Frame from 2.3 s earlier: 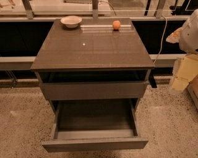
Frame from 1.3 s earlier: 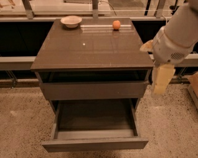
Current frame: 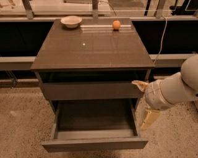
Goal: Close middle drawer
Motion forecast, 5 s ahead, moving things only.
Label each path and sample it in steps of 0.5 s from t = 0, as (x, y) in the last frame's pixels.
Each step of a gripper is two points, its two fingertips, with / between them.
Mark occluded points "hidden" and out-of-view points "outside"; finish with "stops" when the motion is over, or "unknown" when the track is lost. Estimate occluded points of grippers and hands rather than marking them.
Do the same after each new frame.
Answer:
gray drawer: (95, 124) (95, 124) (95, 124) (95, 124) (95, 124) (95, 124) (95, 124) (95, 123) (95, 122) (95, 117) (95, 113)
robot gripper: (132, 82)/(141, 129) (127, 93)/(136, 138) (121, 104)/(130, 148) (117, 110)/(126, 150) (115, 115)/(122, 152) (115, 119)/(121, 155) (113, 124)/(117, 152) (112, 126)/(114, 147) (110, 127)/(112, 142) (109, 120)/(111, 135) (107, 114)/(109, 127)

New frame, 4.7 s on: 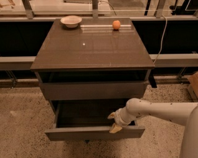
gray drawer: (95, 116) (95, 112) stops
robot gripper: (108, 118)/(110, 132) (106, 112)/(108, 125) (105, 114)/(106, 124) (103, 120)/(104, 127) (102, 127)/(102, 129) (99, 129)/(100, 131) (97, 131)/(97, 134) (89, 136)/(89, 138) (84, 139)/(84, 141) (79, 136)/(79, 138) (75, 132)/(75, 134)

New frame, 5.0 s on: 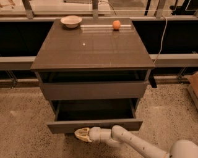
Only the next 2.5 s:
gray drawer: (95, 110) (95, 107) (95, 104) (95, 103) (95, 101) (95, 100)
robot gripper: (75, 132)/(75, 134) (73, 128)/(74, 130) (72, 125)/(72, 127) (72, 124)/(73, 126) (72, 123)/(73, 125) (72, 122)/(73, 124)

